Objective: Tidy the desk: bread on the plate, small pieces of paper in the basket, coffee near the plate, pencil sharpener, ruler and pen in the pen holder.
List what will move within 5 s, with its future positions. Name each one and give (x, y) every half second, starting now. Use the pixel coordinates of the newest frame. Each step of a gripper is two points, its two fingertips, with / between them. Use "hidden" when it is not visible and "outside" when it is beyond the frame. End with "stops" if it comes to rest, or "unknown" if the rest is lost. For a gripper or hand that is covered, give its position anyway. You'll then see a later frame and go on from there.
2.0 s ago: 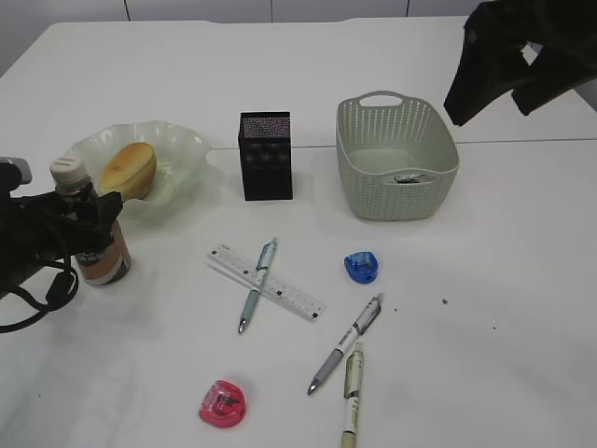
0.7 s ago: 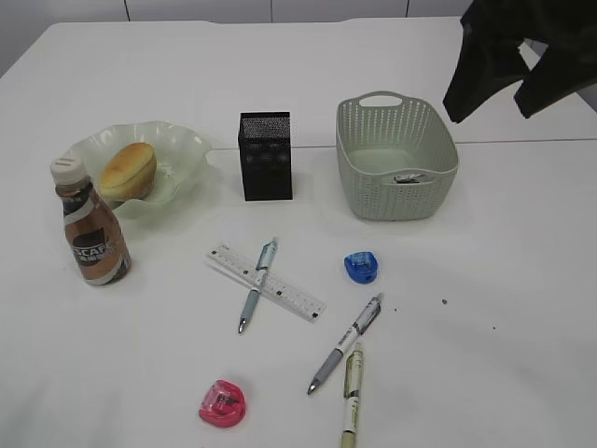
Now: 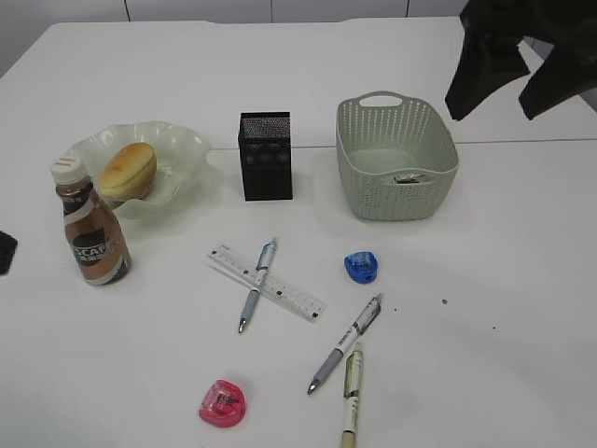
pink pencil sharpener: (222, 404) (222, 404) (222, 404) (222, 404) (222, 404) (222, 404) (220, 404) (212, 400) (201, 395) (208, 325) (222, 234)
robot's left gripper: outside (40, 298)/(99, 316) (130, 357)/(189, 380) (179, 364)/(233, 384) (187, 389)/(239, 411) (193, 395)/(244, 416) (198, 404)/(245, 424) (205, 410)/(237, 424) (191, 412)/(222, 427) (162, 374)/(195, 389) (195, 277)/(223, 294)
robot's right gripper: (454, 109)/(518, 107) (449, 130)/(511, 126) (434, 156)/(493, 152) stops

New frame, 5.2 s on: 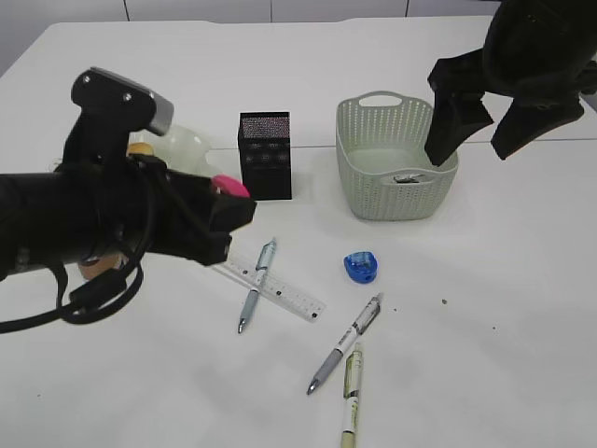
pink pencil sharpener: (229, 190) (245, 76) (264, 64) (262, 76) (261, 89) (260, 91) (260, 91) hidden hidden hidden hidden
robot's left gripper: (221, 198)/(248, 211) (241, 87)/(267, 94) (265, 74)/(288, 78) (263, 94)/(284, 98) (260, 98)/(281, 102) (259, 99)/(282, 104) (257, 98)/(284, 103) (252, 103)/(281, 109) (193, 69)/(225, 74) (70, 112)/(106, 118) (48, 86)/(87, 88)
robot's right gripper: (433, 156)/(490, 150) (433, 156)/(490, 150) (433, 157)/(490, 150) (433, 157)/(490, 150) (433, 157)/(489, 150) (433, 157)/(489, 150) (433, 157)/(489, 150) (433, 157)/(489, 150) (432, 156)/(490, 151) (430, 153)/(492, 153) (392, 198)/(453, 196)

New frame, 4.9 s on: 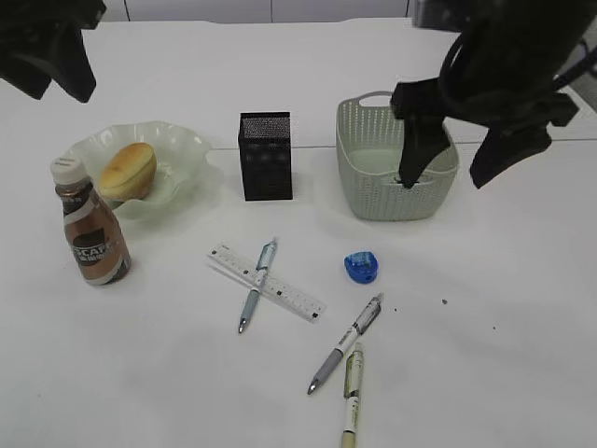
robot's left gripper: (48, 87)/(86, 90) (44, 80)/(83, 81) (43, 79)/(81, 82) (40, 78)/(78, 81) (39, 77)/(76, 80) (35, 75)/(72, 79) (35, 75)/(71, 79) (34, 75)/(69, 79) stops
robot's right gripper: (402, 183)/(464, 182) (365, 241)/(420, 237) (337, 231)/(385, 227) (341, 251)/(387, 244) (336, 262)/(381, 252) (338, 262)/(383, 251) (337, 260)/(381, 249) (337, 269)/(381, 258) (338, 276)/(382, 264) (342, 275)/(378, 265) (350, 275)/(374, 269)

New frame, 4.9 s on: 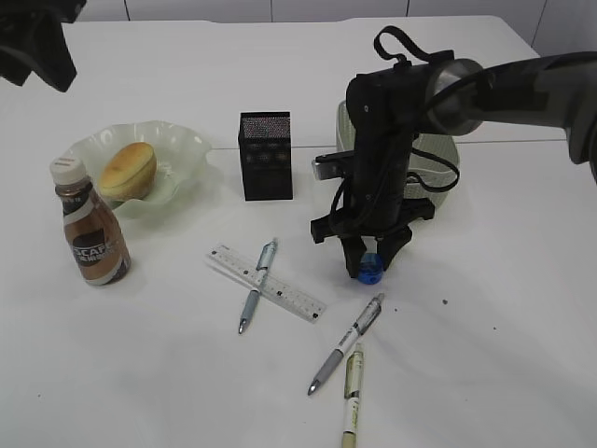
blue pencil sharpener: (369, 268) (363, 254) (339, 221) (315, 190) hidden hidden hidden hidden hidden (258, 92) (258, 90)
robot's left gripper: (30, 73)/(65, 78) (28, 73)/(64, 78) (27, 72)/(62, 78) (24, 71)/(59, 77) (14, 67)/(49, 74) stops
robot's right gripper: (350, 275)/(374, 269) (351, 277)/(375, 271) (310, 229)/(334, 222) (290, 176)/(313, 169) (261, 130)/(284, 123) (239, 108)/(261, 101) (236, 109)/(258, 102) (249, 108)/(270, 102) (248, 102)/(270, 96) stops

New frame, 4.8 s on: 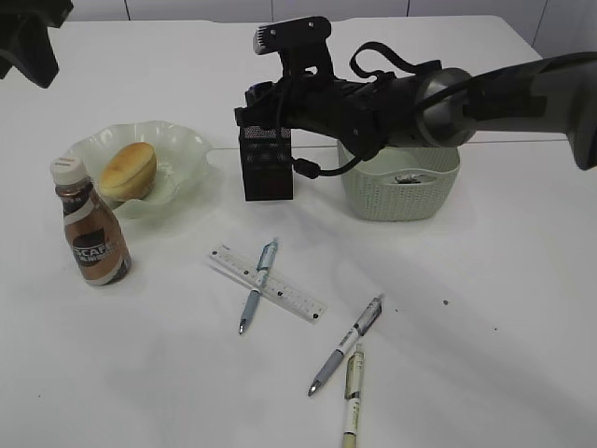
robot's left gripper: (11, 66)/(47, 74) (12, 67)/(46, 73) (11, 67)/(46, 73) (11, 66)/(46, 73) (11, 66)/(46, 73) (14, 68)/(49, 74) (40, 78)/(75, 81) (37, 71)/(72, 74) stops
robot's right gripper: (247, 101)/(269, 95) (245, 98)/(269, 91) (244, 99)/(268, 92) (243, 104)/(272, 96) (260, 121)/(290, 113) (288, 158)/(322, 149) (256, 235)/(286, 219) (254, 265)/(280, 247) (267, 288)/(288, 267) (260, 296)/(280, 274) (260, 295)/(280, 272)

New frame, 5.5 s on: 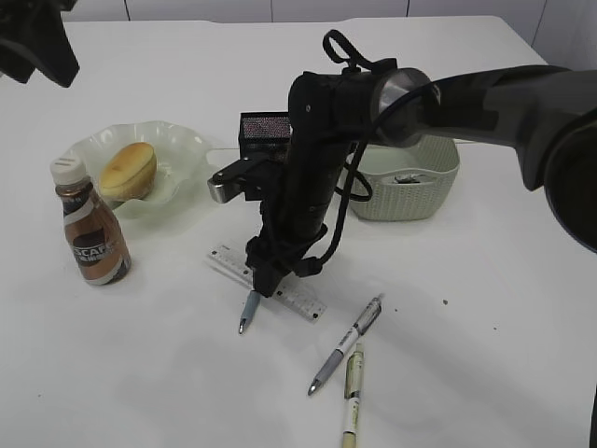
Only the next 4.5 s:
robot's right gripper: (258, 294)/(280, 270) (259, 294)/(282, 267) (262, 304)/(285, 278) (259, 306)/(282, 280) (259, 305)/(282, 280) (263, 305)/(286, 279) (266, 307)/(286, 281) (274, 299)/(287, 281) (281, 305)/(292, 290) (279, 301)/(290, 286)

